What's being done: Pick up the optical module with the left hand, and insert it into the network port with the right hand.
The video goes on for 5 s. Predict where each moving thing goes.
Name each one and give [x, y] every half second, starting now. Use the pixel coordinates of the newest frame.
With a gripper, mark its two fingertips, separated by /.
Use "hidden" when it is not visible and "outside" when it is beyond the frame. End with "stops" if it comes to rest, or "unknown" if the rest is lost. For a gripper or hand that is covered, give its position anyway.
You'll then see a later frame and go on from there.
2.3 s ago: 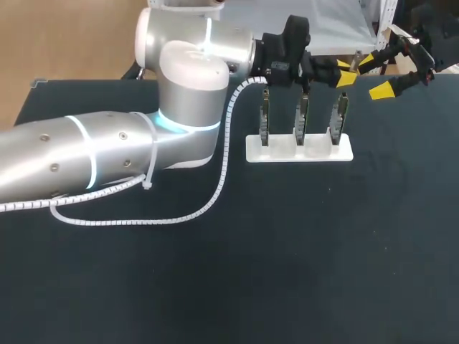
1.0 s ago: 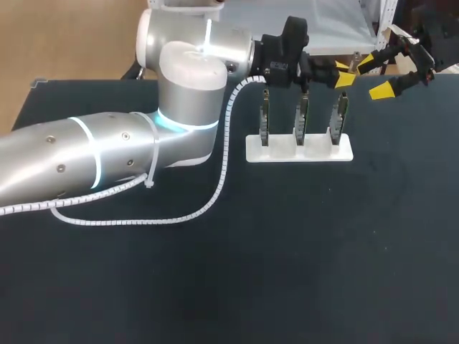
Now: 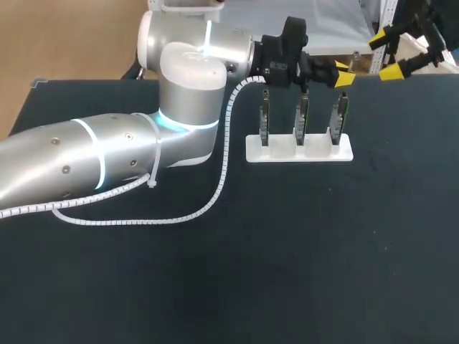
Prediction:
robot's left gripper: [351, 74]/[352, 78] [351, 74]/[352, 78] [351, 74]/[352, 78] [351, 74]/[352, 78] [351, 74]/[352, 78] [351, 74]/[352, 78] [351, 74]/[352, 78] [350, 72]/[353, 79] [348, 63]/[355, 88] [337, 63]/[345, 89] [330, 71]/[338, 97]
robot's right gripper: [379, 75]/[369, 47] [376, 67]/[369, 43] [368, 69]/[359, 43] [360, 70]/[350, 44] [357, 71]/[348, 45] [355, 70]/[347, 44] [352, 61]/[349, 52] [350, 60]/[349, 56] [350, 59]/[349, 55] [353, 58]/[352, 54] [354, 59]/[353, 55]

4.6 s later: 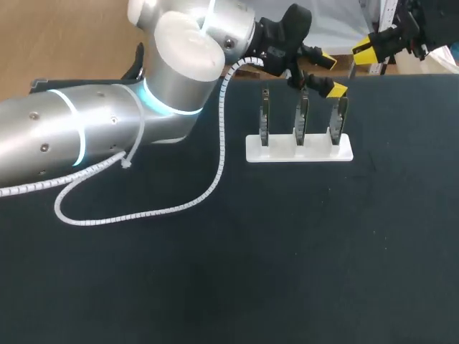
small silver optical module: [354, 64] [354, 65] [353, 67] [351, 70] [349, 72] [347, 78] stops
robot's left gripper: [333, 66]/[343, 91] [330, 70]/[339, 97] [333, 71]/[341, 97] [332, 76]/[340, 101] stops
robot's right gripper: [354, 58]/[353, 54] [354, 58]/[353, 54] [355, 58]/[354, 54] [354, 59]/[352, 55] [349, 65]/[347, 61] [348, 71]/[345, 67] [347, 75]/[345, 71] [346, 76]/[344, 72] [346, 76]/[344, 72] [347, 77]/[345, 73] [347, 73]/[345, 69]

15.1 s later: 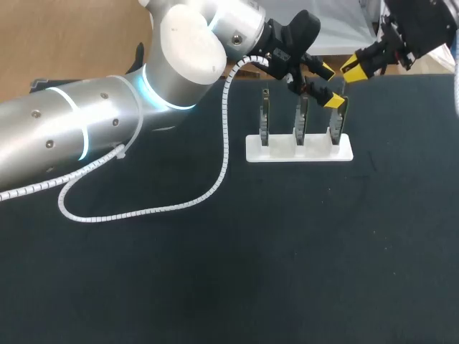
small silver optical module: [344, 83] [344, 88] [344, 89] [344, 90] [344, 90] [344, 90] [344, 90] [344, 91] [344, 92] [343, 96] [342, 99]
robot's right gripper: [344, 77]/[343, 73] [344, 81]/[343, 77] [346, 85]/[342, 71] [361, 84]/[351, 60] [370, 72]/[363, 53] [353, 64]/[352, 63] [349, 70]/[349, 70] [347, 71]/[347, 71] [344, 74]/[344, 73] [344, 78]/[344, 78] [342, 82]/[342, 82]

